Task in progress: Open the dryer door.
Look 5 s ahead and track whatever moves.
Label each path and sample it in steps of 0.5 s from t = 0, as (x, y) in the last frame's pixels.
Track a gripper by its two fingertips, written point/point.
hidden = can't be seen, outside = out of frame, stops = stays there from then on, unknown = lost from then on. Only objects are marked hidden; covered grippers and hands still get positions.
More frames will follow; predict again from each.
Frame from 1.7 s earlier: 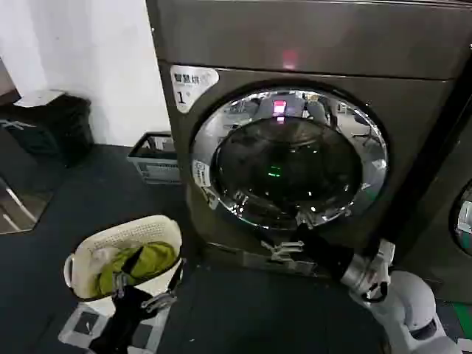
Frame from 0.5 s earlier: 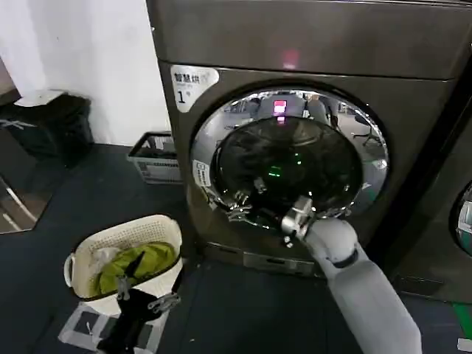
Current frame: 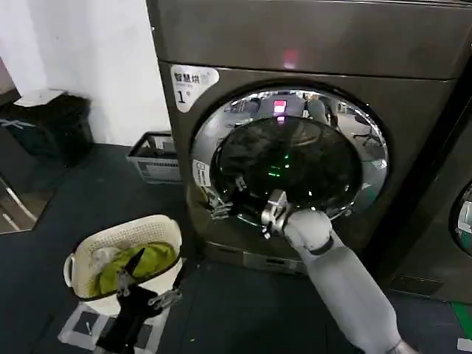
round chrome-rimmed dryer door: (289, 160) (289, 160) (288, 164) (286, 176) (286, 195) (292, 210) (298, 220) (301, 223) (304, 226) (351, 250) (419, 258)
left gripper: (145, 247)/(185, 262) (146, 248)/(185, 260) (145, 245)/(183, 256) (136, 234)/(173, 242) (129, 211)/(162, 218) (143, 187)/(170, 197) (173, 181)/(195, 194) (214, 191)/(231, 211) (254, 202)/(267, 229) (304, 221)/(318, 262) (355, 233)/(375, 278)
right gripper: (196, 203)/(221, 176) (191, 201)/(215, 176) (186, 210)/(209, 181) (188, 242)/(207, 199) (202, 292)/(211, 235) (223, 336)/(224, 275) (270, 340)/(270, 283) (334, 305)/(342, 255) (398, 270)/(415, 227) outside outside

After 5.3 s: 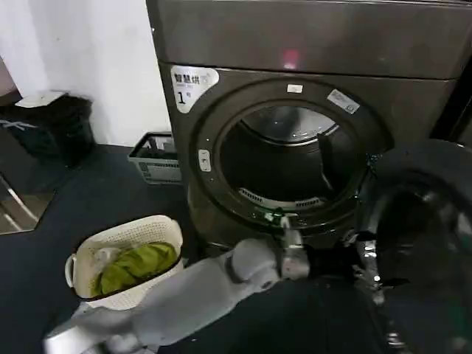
round chrome-rimmed dryer door: (446, 253) (450, 239) (453, 229) (453, 233) (453, 237) stops
left gripper: (386, 237)/(409, 281) (412, 239)/(438, 285) (430, 239)/(459, 287) (421, 236)/(450, 283) (411, 233)/(442, 278) (362, 214)/(387, 264) (302, 215)/(323, 258) (234, 234)/(244, 272) (162, 247)/(164, 287) (114, 252)/(109, 293) (91, 250)/(85, 289)

